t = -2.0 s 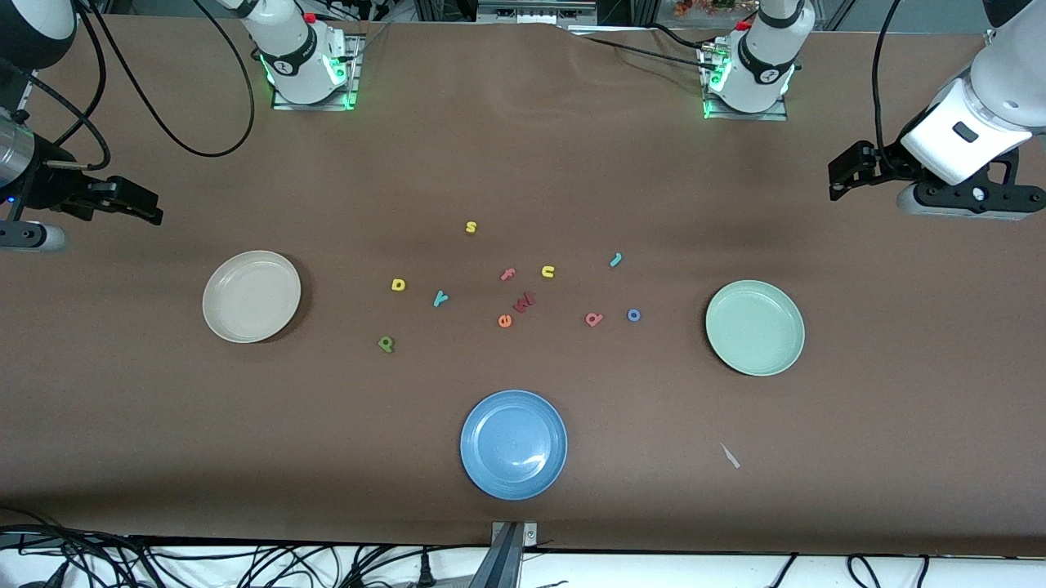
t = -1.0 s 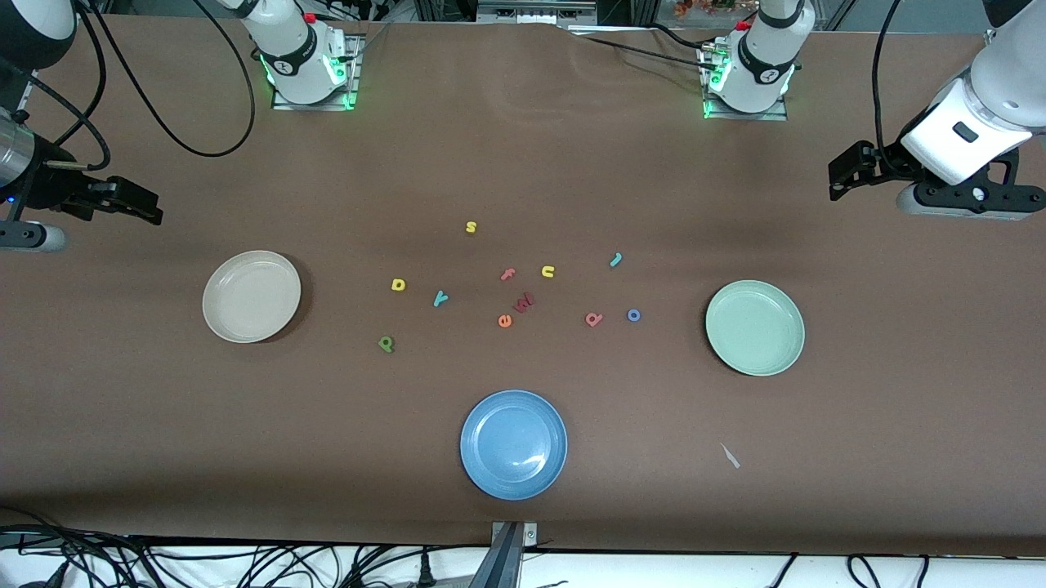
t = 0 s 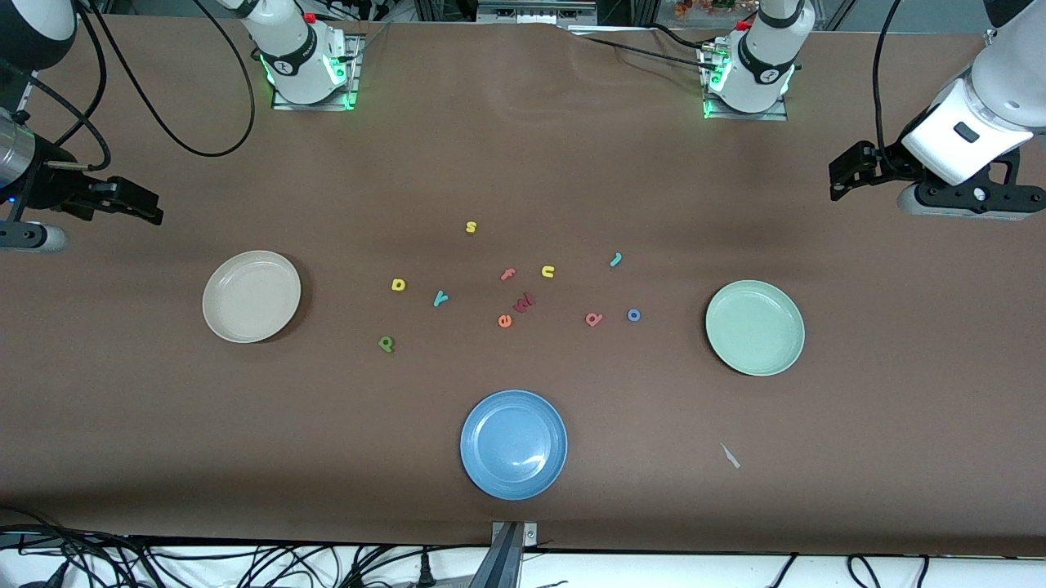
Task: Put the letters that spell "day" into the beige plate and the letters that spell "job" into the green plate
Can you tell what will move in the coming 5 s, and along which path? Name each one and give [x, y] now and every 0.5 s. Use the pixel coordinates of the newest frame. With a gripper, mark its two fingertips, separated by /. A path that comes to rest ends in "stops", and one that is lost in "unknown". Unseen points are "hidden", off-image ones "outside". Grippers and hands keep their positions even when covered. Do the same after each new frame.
robot's left gripper: [834, 194]/[900, 198] [834, 194]/[900, 198] [834, 194]/[900, 198] [834, 194]/[900, 198] [834, 194]/[900, 198] [834, 194]/[900, 198] [834, 194]/[900, 198] [834, 194]/[900, 198] [833, 194]/[899, 199] [815, 198]/[879, 204] [752, 209]/[812, 221]

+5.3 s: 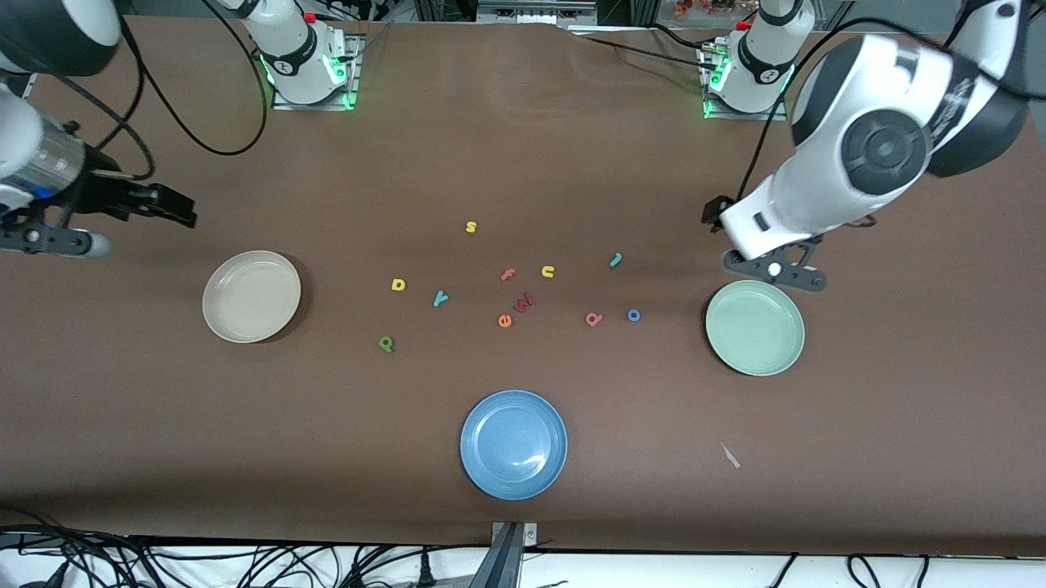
robot's left gripper: [718, 226]/[775, 240] [661, 284]/[712, 297] [613, 306]/[658, 314] [615, 311]/[645, 317] [621, 310]/[646, 315] [628, 313]/[640, 315] [631, 316]/[641, 318] [676, 320]/[688, 322] [742, 322]/[753, 324] [760, 306]/[771, 307] [751, 307]/[779, 309]
robot's right gripper: [130, 215]/[190, 221] [231, 256]/[284, 262] [317, 279]/[363, 286] [357, 295]/[400, 303] [367, 294]/[407, 303] [373, 289]/[410, 296] [377, 284]/[411, 291] [382, 286]/[410, 292] [393, 289]/[406, 292] [386, 294]/[397, 297] [313, 312]/[326, 314]

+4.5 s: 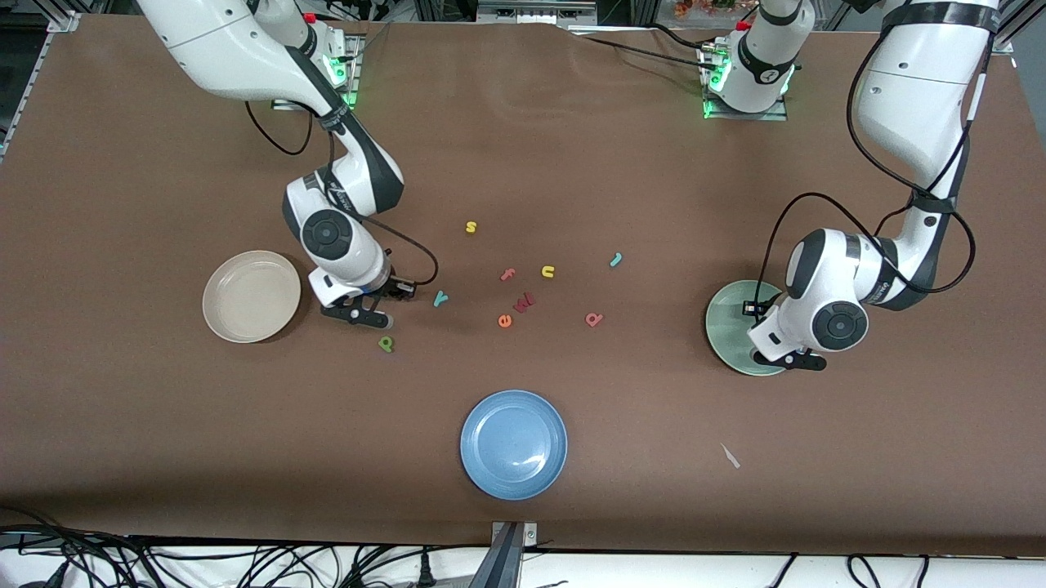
robot's left gripper: [760, 307]/[771, 308] [751, 306]/[778, 309] [699, 310]/[744, 319] [613, 306]/[656, 324] [575, 307]/[613, 329] [575, 306]/[603, 323] [584, 312]/[599, 322] [607, 316]/[618, 322] [703, 329]/[715, 335] [733, 326]/[744, 333] [722, 323]/[744, 336]
robot's right gripper: [387, 294]/[399, 296] [317, 311]/[329, 313] [259, 305]/[272, 305] [229, 299]/[258, 296] [254, 325]/[297, 312] [302, 354]/[342, 331] [348, 363]/[383, 336] [354, 362]/[386, 334] [365, 358]/[393, 331] [374, 349]/[388, 335] [376, 347]/[386, 338]

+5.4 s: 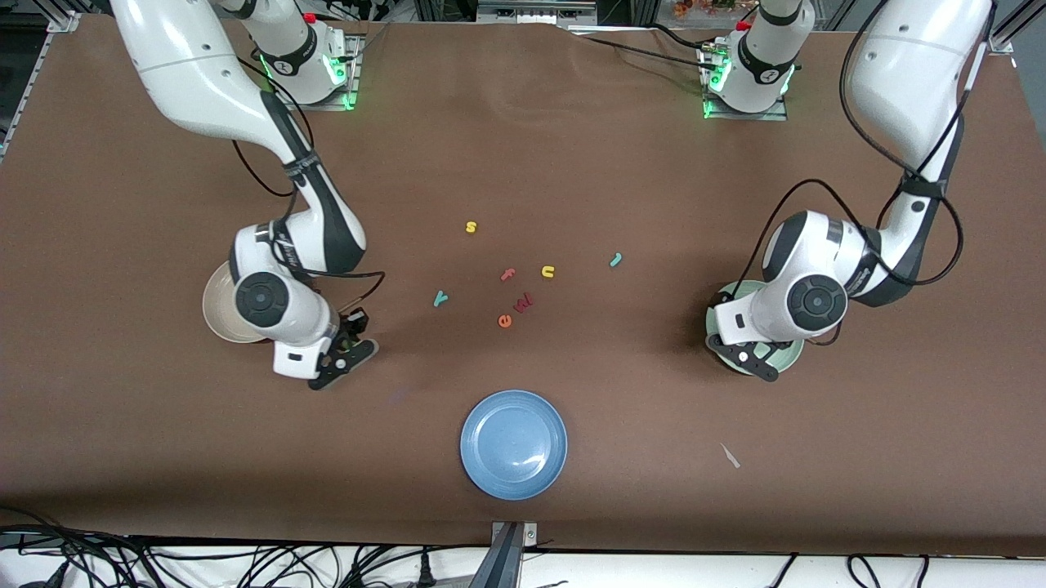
green letter d: hidden [315, 330] hidden [279, 302] stops
robot's left gripper: [720, 309]/[760, 333] [667, 273]/[710, 290] [612, 248]/[655, 260] [594, 249]/[635, 261] [587, 252]/[624, 265] [602, 254]/[632, 266] [613, 258]/[617, 259] [633, 260]/[637, 262] [685, 277]/[690, 278] [749, 307]/[754, 308] [771, 332]/[776, 334]
robot's right gripper: [340, 345]/[352, 338] [291, 319]/[304, 316] [265, 303]/[279, 301] [248, 298]/[286, 294] [294, 297]/[335, 303] [366, 303]/[403, 321] [407, 302]/[438, 328] [418, 296]/[448, 321] [425, 294]/[452, 316] [431, 297]/[450, 313] [435, 299]/[449, 310]

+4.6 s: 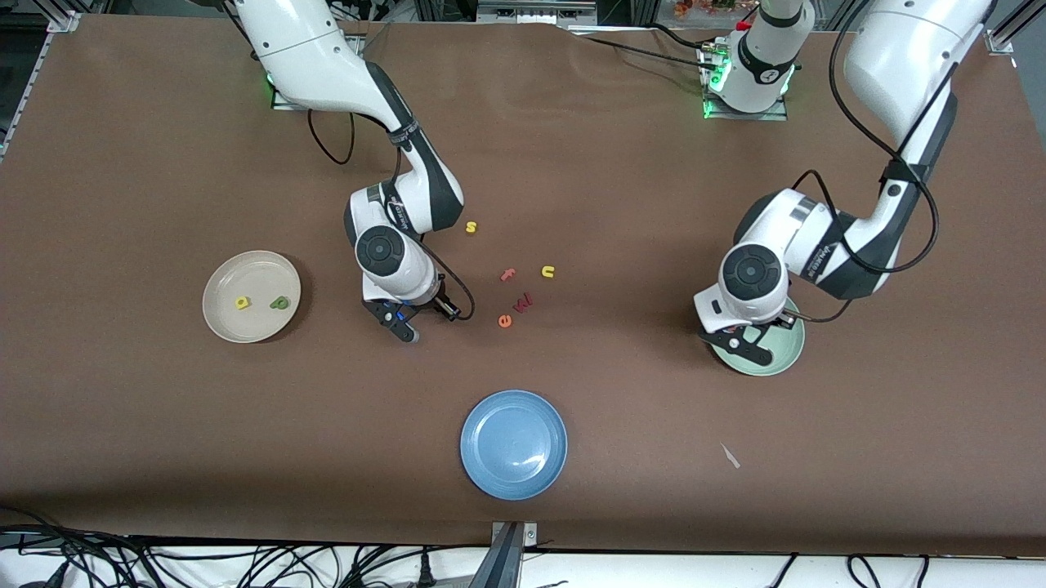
robot's left gripper: [755, 312]/[760, 314] [774, 333]/[778, 335] [759, 330]/[779, 339] [741, 317]/[787, 335] [774, 280]/[831, 297] [807, 275]/[873, 292] [821, 249]/[887, 259] [839, 216]/[905, 223] [844, 211]/[910, 216] stops
robot's right gripper: [434, 298]/[449, 311] [436, 299]/[448, 309] [439, 302]/[445, 307] [439, 303]/[444, 307] [439, 303]/[444, 306] [437, 302]/[441, 305] [392, 305]/[397, 307] [323, 292]/[329, 293] [260, 289]/[266, 288] [245, 293]/[274, 289] [235, 280]/[280, 279]

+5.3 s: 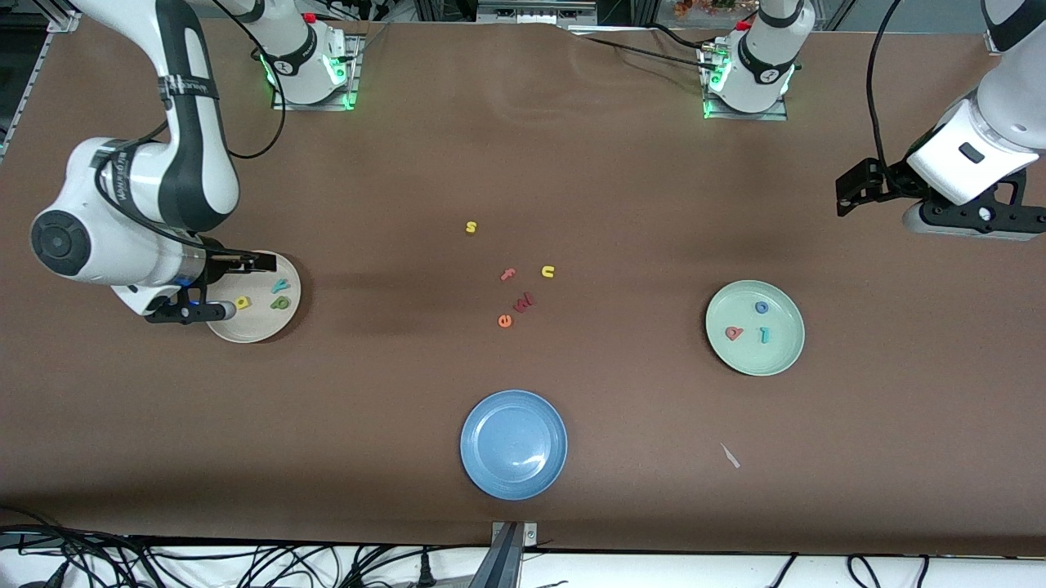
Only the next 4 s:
robot's right gripper: [226, 268]/[272, 267] [203, 257]/[251, 253] [162, 219]/[217, 215] [104, 177]/[167, 175] [103, 192]/[167, 190] stops

